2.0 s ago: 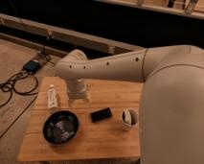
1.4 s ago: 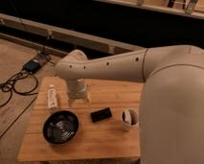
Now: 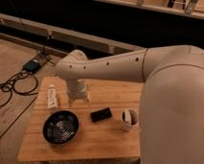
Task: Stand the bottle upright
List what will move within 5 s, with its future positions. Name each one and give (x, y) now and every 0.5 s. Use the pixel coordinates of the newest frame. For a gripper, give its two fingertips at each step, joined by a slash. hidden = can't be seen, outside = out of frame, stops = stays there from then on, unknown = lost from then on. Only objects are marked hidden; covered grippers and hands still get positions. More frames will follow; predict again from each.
clear plastic bottle with white label: (53, 99) (53, 99) (53, 99) (53, 99) (53, 99) hidden hidden hidden hidden (62, 89) (72, 86)
robot's right gripper: (72, 108)/(92, 106) (68, 107)/(87, 104) (60, 104)/(78, 100) (53, 102)/(70, 97) (48, 101)/(65, 96) (43, 98)/(59, 94) (44, 99)/(60, 94) (50, 99)/(56, 97) (54, 94)/(55, 93) (60, 87)/(61, 86) (69, 83)/(70, 83)

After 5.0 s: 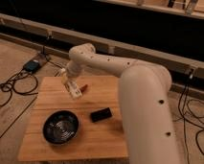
clear plastic bottle with white label: (72, 86) (79, 85) (86, 83) (90, 80) (93, 77) (93, 75) (92, 75) (96, 75) (102, 78) (107, 80) (109, 86)
robot's right gripper: (69, 83)/(70, 83) (76, 85)/(77, 84) (82, 83)/(82, 83) (87, 80)/(87, 79) (89, 76)/(89, 76) (89, 75)/(89, 74) (89, 75)/(89, 74) (95, 74)/(95, 73) (102, 78)/(102, 77) (106, 81)/(106, 80) (108, 85)/(108, 84)

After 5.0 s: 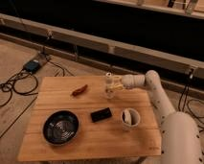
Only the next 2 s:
robot's right gripper: (108, 85)/(108, 84) (109, 86)/(109, 85) (108, 90)/(108, 84) (109, 95)/(109, 79) (109, 95)/(108, 79)

